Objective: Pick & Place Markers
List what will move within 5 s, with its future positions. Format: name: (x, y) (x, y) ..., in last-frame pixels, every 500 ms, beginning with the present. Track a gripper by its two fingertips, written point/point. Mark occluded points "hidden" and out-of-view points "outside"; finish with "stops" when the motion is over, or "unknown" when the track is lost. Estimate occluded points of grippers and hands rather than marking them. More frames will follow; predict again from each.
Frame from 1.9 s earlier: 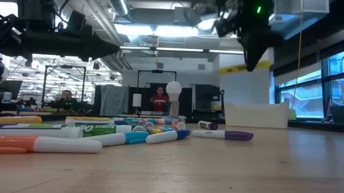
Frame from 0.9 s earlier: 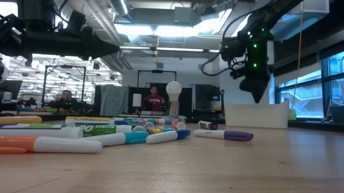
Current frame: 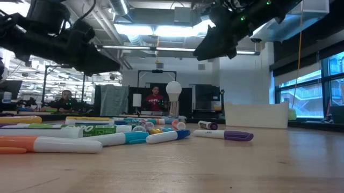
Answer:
orange highlighter: (89, 118) (89, 118) (89, 118) (89, 118) (89, 118) (89, 118) (91, 118) (108, 104) (139, 59) (142, 48) (145, 36)
robot's left gripper: (121, 69)/(120, 67) (124, 88)/(126, 86) (119, 92)/(122, 92) (102, 110)/(105, 111) (87, 113)/(91, 115) (85, 120)/(88, 123) (88, 124)/(89, 125) (113, 107)/(114, 107) (143, 57)/(144, 55) (147, 46)/(148, 43) (150, 32)/(150, 29)
robot's right gripper: (194, 56)/(198, 60) (194, 56)/(198, 61) (189, 71)/(193, 74) (200, 80)/(203, 81) (192, 71)/(195, 73) (191, 70)/(195, 72) (186, 61)/(189, 65) (167, 76)/(171, 83) (153, 45)/(156, 54) (150, 31)/(152, 41) (143, 23)/(144, 30)

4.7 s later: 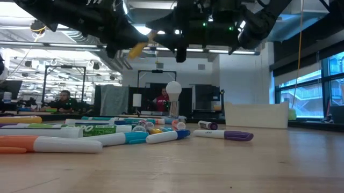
orange highlighter: (143, 44) (147, 31) (163, 64) (237, 81) hidden hidden hidden hidden hidden hidden hidden
teal marker: (104, 119) (104, 119) (104, 119) (104, 119) (104, 119) (104, 119) (104, 119) (104, 119) (104, 119) (101, 119) (104, 112)
robot's left gripper: (147, 44)/(148, 41) (150, 33)/(150, 30) (138, 62)/(139, 59) (125, 79)/(128, 76) (126, 78)/(127, 77) (126, 78)/(128, 77) (123, 86)/(125, 85) (114, 113)/(117, 114) (104, 112)/(108, 114) (105, 125)/(107, 128) (118, 115)/(119, 115)
robot's right gripper: (147, 25)/(148, 34) (143, 25)/(144, 28) (158, 60)/(160, 60) (231, 82)/(232, 80) (256, 96)/(258, 91) (224, 88)/(233, 81) (156, 50)/(162, 56) (156, 50)/(162, 54) (161, 54)/(169, 55) (164, 57)/(171, 58) (148, 61)/(154, 66)

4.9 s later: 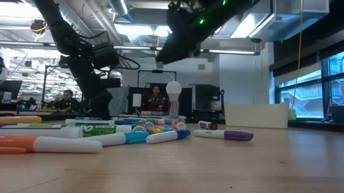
teal marker: (98, 119) (126, 84) (141, 43) (141, 34) (142, 37) (193, 49) hidden hidden hidden hidden hidden
robot's left gripper: (110, 122)/(111, 122) (142, 80)/(143, 78) (150, 37)/(151, 33) (151, 27)/(151, 22) (152, 29)/(151, 23) (151, 43)/(151, 37) (147, 58)/(149, 54) (134, 78)/(138, 78) (127, 89)/(131, 89) (123, 86)/(128, 87) (122, 86)/(127, 88)
robot's right gripper: (158, 62)/(164, 64) (147, 67)/(154, 77) (137, 40)/(142, 53) (135, 35)/(139, 45) (138, 42)/(139, 45) (192, 57)/(193, 59) outside outside outside (225, 78)/(232, 80) (202, 117)/(210, 117)

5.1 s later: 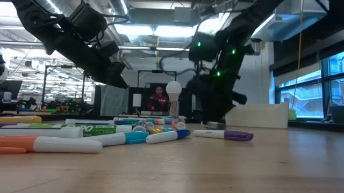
thick dark purple marker: (213, 125) (249, 90) (270, 69) hidden hidden hidden hidden hidden hidden hidden hidden
red-orange marker with clear cap: (178, 125) (178, 125) (178, 125) (178, 125) (178, 125) (178, 125) (188, 126) (210, 126) (269, 82) hidden hidden
robot's left gripper: (122, 86)/(127, 88) (122, 87)/(127, 88) (117, 93)/(121, 95) (117, 93)/(122, 95) (124, 89)/(127, 91) (126, 89)/(129, 91) (127, 91)/(130, 92) (127, 92)/(130, 93) (127, 94)/(129, 94) (125, 97)/(127, 97) (121, 95)/(125, 96)
robot's right gripper: (205, 124)/(213, 124) (224, 127)/(226, 126) (307, 45)/(308, 47) outside (281, 56)/(292, 59) (176, 85)/(186, 88) (172, 133)/(183, 134) (196, 145)/(198, 144) (220, 88)/(222, 88) outside outside

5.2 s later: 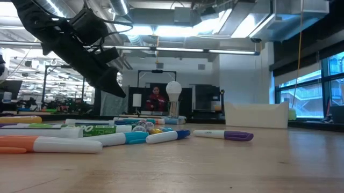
pink marker with clear cap: (146, 125) (146, 125) (146, 125) (150, 125) (179, 124) (240, 92) (297, 47) hidden hidden hidden hidden
robot's left gripper: (122, 96)/(125, 97) (119, 94)/(123, 95) (113, 93)/(117, 95) (115, 96)/(119, 98) (115, 97)/(119, 99) (112, 99)/(116, 102) (111, 104)/(115, 106) (112, 104)/(115, 106) (113, 103)/(116, 105) (117, 107)/(116, 106) (112, 113)/(109, 113)
robot's right gripper: outside (244, 68)/(253, 69) (160, 96)/(170, 99) (145, 125)/(156, 126) (165, 138)/(168, 138) (211, 97)/(212, 96) (313, 41)/(314, 41) outside outside outside (318, 40)/(315, 46)

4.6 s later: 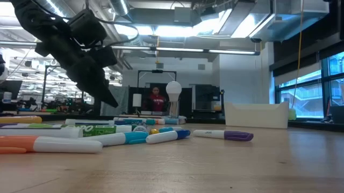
thick navy and white marker: (96, 123) (96, 123) (97, 123) (122, 93) (156, 44) (156, 21) (155, 14) (211, 28) (290, 50) hidden hidden
robot's left gripper: (118, 106)/(116, 104) (111, 119)/(107, 120) (115, 130)/(114, 131) (146, 106)/(147, 105) (173, 37)/(173, 32) (170, 12)/(169, 5) (169, 7)/outside (171, 15)/(169, 5) (158, 88)/(161, 86) (153, 96)/(157, 95) (153, 96)/(156, 95)
robot's right gripper: outside (314, 42)/(311, 47) (286, 44)/(283, 47) (223, 104)/(229, 105) (169, 67)/(175, 73) (146, 8)/(159, 29) (147, 11)/(156, 24) (174, 36)/(176, 39) (335, 56)/(335, 57) outside outside

